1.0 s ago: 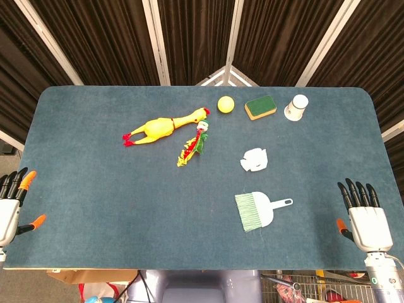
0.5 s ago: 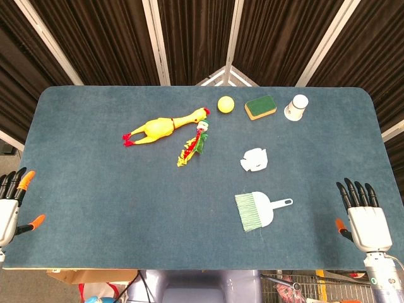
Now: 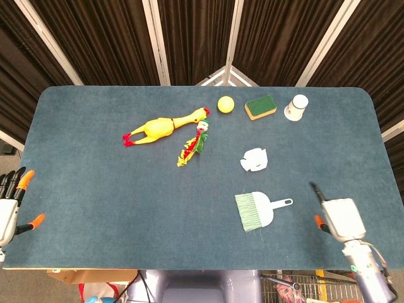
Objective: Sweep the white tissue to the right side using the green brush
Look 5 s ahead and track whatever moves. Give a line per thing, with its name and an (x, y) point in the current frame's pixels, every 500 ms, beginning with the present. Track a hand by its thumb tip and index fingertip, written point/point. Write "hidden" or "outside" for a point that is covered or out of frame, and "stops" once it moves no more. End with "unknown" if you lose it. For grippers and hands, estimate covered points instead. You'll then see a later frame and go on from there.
green hand brush: (259, 210) (259, 210) (259, 210) (259, 210) (258, 210) (257, 198) (249, 178) (250, 166) (273, 154) (284, 147) (274, 154)
white tissue: (253, 158) (253, 158) (253, 158) (253, 158) (253, 158) (253, 158) (253, 158) (253, 158) (264, 154) (286, 152) (295, 151)
white tissue: (256, 162) (256, 162) (256, 162) (256, 162) (256, 162) (256, 162) (256, 162) (256, 162) hidden (286, 162) (286, 162)
right robot hand: (316, 217)/(311, 183) (295, 212)/(290, 190) (288, 211)/(284, 192) (286, 210)/(282, 192) (285, 209)/(280, 192) (283, 198)/(279, 181) (274, 178)/(270, 162) (271, 167)/(268, 151) (292, 156)/(291, 139) (305, 150)/(304, 133) (292, 154)/(292, 138)

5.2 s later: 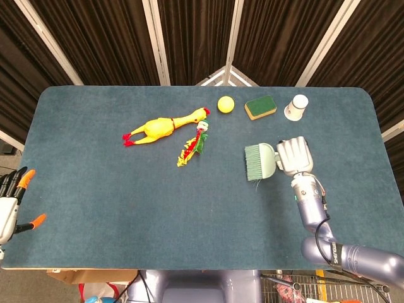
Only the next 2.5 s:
green hand brush: (265, 161) (307, 147) (313, 147) (300, 158) (259, 192) (245, 198)
white tissue: (286, 162) (304, 161) (314, 161) (321, 162) stops
right robot hand: (281, 158)/(281, 143) (321, 148)/(323, 132) (333, 150)/(334, 133) (327, 161)/(325, 143) (286, 194)/(283, 176) (270, 201)/(267, 184)

